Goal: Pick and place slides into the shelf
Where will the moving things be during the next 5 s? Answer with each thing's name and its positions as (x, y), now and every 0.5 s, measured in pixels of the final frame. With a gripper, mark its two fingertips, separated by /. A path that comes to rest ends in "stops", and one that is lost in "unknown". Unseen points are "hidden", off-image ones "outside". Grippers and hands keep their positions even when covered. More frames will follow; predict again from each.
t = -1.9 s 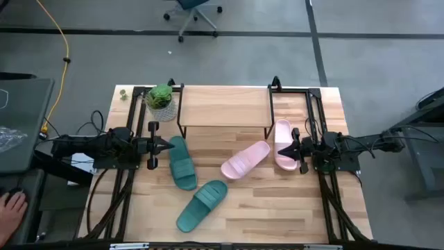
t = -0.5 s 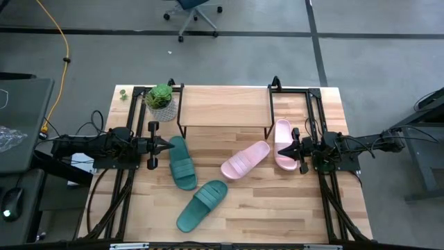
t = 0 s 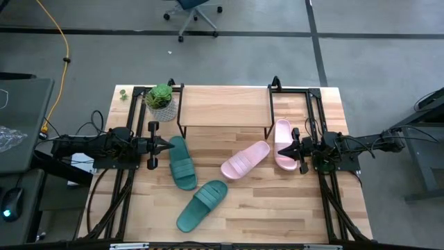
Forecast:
robot's left gripper: (175, 147)/(175, 147) (175, 147)/(175, 147) (175, 148)/(175, 148) (174, 147)/(174, 147) (174, 147)/(174, 147) (175, 144)/(175, 144) (165, 140)/(165, 140) (177, 148)/(177, 148) (190, 178)/(190, 178) (194, 185)/(194, 185) (196, 193)/(196, 193)
robot's right gripper: (277, 153)/(277, 153) (277, 153)/(277, 153) (277, 153)/(277, 153) (278, 152)/(278, 152) (278, 139)/(278, 139) (299, 118)/(299, 118) (301, 114)/(301, 114) (301, 113)/(301, 113) (294, 120)/(294, 120) (294, 122)/(293, 122) (293, 127)/(293, 127)

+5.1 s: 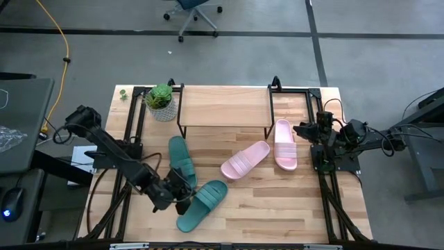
robot's left gripper: (196, 194)/(196, 194) (197, 205)/(197, 205) (200, 212)/(200, 212) (200, 206)/(200, 206) (204, 201)/(204, 201) (202, 212)/(202, 212) (204, 204)/(200, 209) (205, 202)/(200, 207) (207, 200)/(204, 203) (208, 199)/(206, 202) (210, 195)/(208, 198)
robot's right gripper: (293, 128)/(293, 128) (293, 129)/(293, 129) (290, 131)/(290, 131) (286, 130)/(286, 130) stops

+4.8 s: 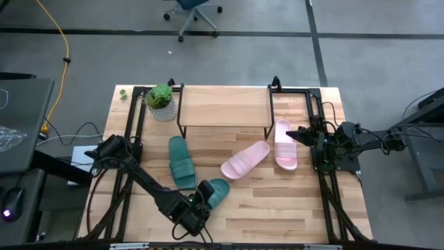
green slide sandal: (204, 204) (205, 203) (205, 203) (205, 207) (207, 206) (209, 187) (210, 151) (209, 120) (196, 100) (200, 101) (204, 103)
robot's left gripper: (209, 196)/(207, 199) (210, 196)/(209, 197) (209, 197)/(208, 198) (208, 200)/(208, 200) (210, 198)/(210, 198) (211, 176)/(211, 176) (215, 140)/(215, 140) (211, 111)/(211, 111) (200, 90)/(200, 90) (203, 87)/(203, 87) (204, 92)/(204, 92)
robot's right gripper: (286, 133)/(286, 133) (286, 133)/(286, 133) (286, 133)/(286, 133) (286, 133)/(286, 133) (286, 133)/(286, 133) (286, 133)/(286, 133) (286, 133)/(286, 133) (293, 126)/(293, 126) (294, 117)/(294, 117) stops

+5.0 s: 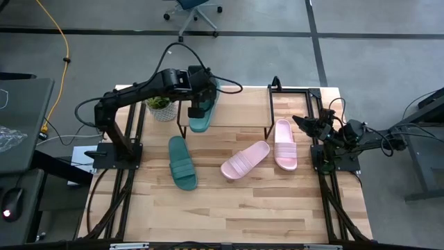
green slide sandal: (204, 103) (200, 104) (195, 105) (193, 105) (192, 105) stops
robot's left gripper: (204, 92)/(204, 92) (199, 97)/(199, 97) (194, 95)/(194, 95) (193, 94)/(193, 94) (192, 93)/(192, 93) (190, 100)/(190, 100) (191, 98)/(191, 98) (191, 97)/(191, 99) (191, 95)/(191, 101) (189, 98)/(189, 103) (190, 100)/(189, 106)

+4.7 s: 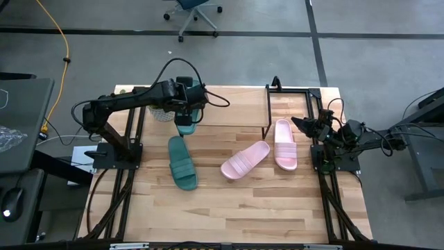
robot's left gripper: (189, 98)/(189, 104) (191, 103)/(190, 109) (181, 126)/(180, 132) (165, 149)/(164, 156) (170, 161)/(169, 166) (173, 163)/(172, 168) (177, 159)/(176, 164) (177, 162)/(177, 167) (177, 165)/(176, 170) (177, 168)/(177, 169) (180, 169)/(180, 170)

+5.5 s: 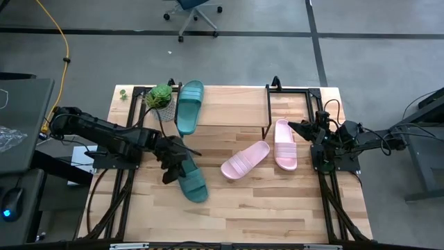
green slide sandal: (189, 175) (201, 173) (208, 150) (210, 117) (215, 102) (212, 99) (218, 98) (223, 99) (227, 100) (231, 103) (232, 105)
robot's left gripper: (185, 178)/(185, 178) (196, 186)/(196, 186) (204, 146)/(204, 146) (214, 120)/(214, 120) (222, 104)/(222, 104) (218, 98)/(218, 98) (223, 93)/(223, 93) (228, 93)/(228, 93) (231, 97)/(231, 97) (231, 97)/(235, 97) (236, 92)/(241, 93)
robot's right gripper: (288, 123)/(288, 123) (288, 125)/(288, 125) (287, 131)/(287, 131) (288, 131)/(288, 131) (293, 112)/(293, 112) (284, 111)/(284, 111) stops

